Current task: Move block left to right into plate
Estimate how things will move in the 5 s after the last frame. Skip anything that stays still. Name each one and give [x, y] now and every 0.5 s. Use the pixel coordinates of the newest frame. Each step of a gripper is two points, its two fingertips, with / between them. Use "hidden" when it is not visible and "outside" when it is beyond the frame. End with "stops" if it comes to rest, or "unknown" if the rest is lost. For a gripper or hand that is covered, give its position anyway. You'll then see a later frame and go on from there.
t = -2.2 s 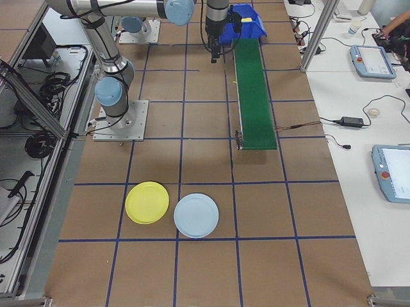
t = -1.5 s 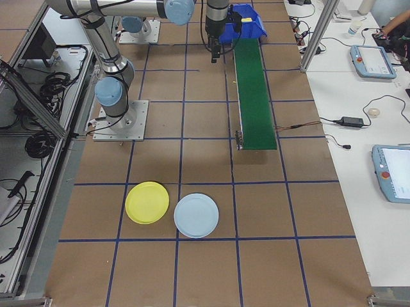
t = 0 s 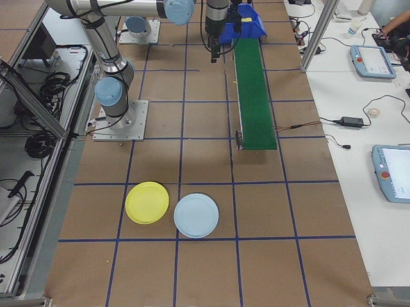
purple block: hidden hidden hidden hidden hidden [249, 29] [248, 34] [247, 39] [246, 44] [247, 48] [247, 51]
right gripper: [234, 19]/[234, 15] [234, 20]/[234, 16] [234, 20]/[234, 16] [237, 22]/[237, 18] [244, 26]/[244, 21] [251, 29]/[251, 24] [251, 24]/[251, 19] [251, 20]/[251, 15] [250, 15]/[250, 10] [252, 17]/[251, 13] [253, 19]/[252, 15]

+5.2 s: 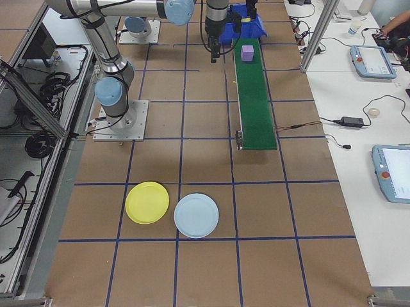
purple block: [247, 53] [248, 55] [249, 60] [249, 64] [250, 69] [250, 74] [251, 78] [252, 81] [251, 86] [250, 90] [229, 125]
yellow block: [247, 22] [247, 22] hidden hidden hidden hidden [247, 37] [247, 41] hidden hidden [249, 53]
left gripper: [214, 63]/[214, 58] [214, 63]/[214, 58] [224, 68]/[224, 63] [235, 74]/[235, 69] [244, 80]/[244, 75] [252, 86]/[252, 80] [257, 90]/[256, 83] [257, 90]/[256, 84] [255, 92]/[253, 86] [253, 95]/[248, 89] [232, 131]/[227, 124]
right gripper: [253, 20]/[252, 16] [249, 22]/[248, 17] outside outside outside outside [246, 36]/[246, 31] [246, 36]/[246, 31] outside outside outside

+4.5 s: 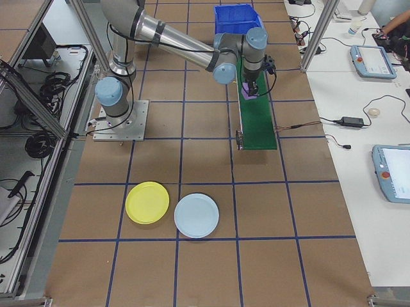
purple block: [250, 91] [227, 129] [211, 163] [196, 197] [188, 216] stops
yellow block: hidden [249, 53] [249, 57] [250, 61] [250, 66] [251, 70] [252, 74] [252, 79] [252, 83] [253, 87] [254, 91]
left gripper: [252, 95]/[248, 89] [230, 134]/[225, 127] [215, 171]/[210, 162] [201, 207]/[195, 197] [202, 211]/[198, 200] [226, 170]/[223, 161] [245, 134]/[243, 127] [248, 117]/[247, 109] [252, 100]/[252, 91] stops

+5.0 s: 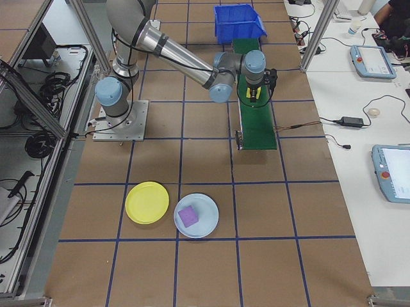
yellow block: [254, 91] [255, 96] [254, 104] [252, 113] [227, 137] [191, 166] [161, 191] [155, 193] [149, 196] stops
left gripper: [253, 102]/[253, 93] [253, 104]/[254, 96] [253, 110]/[254, 102] [252, 119]/[251, 111] [227, 144]/[226, 135] [191, 175]/[190, 165] [164, 199]/[163, 190] [170, 199]/[168, 191] [177, 199]/[174, 191] [207, 124]/[205, 118] [234, 55]/[233, 50]

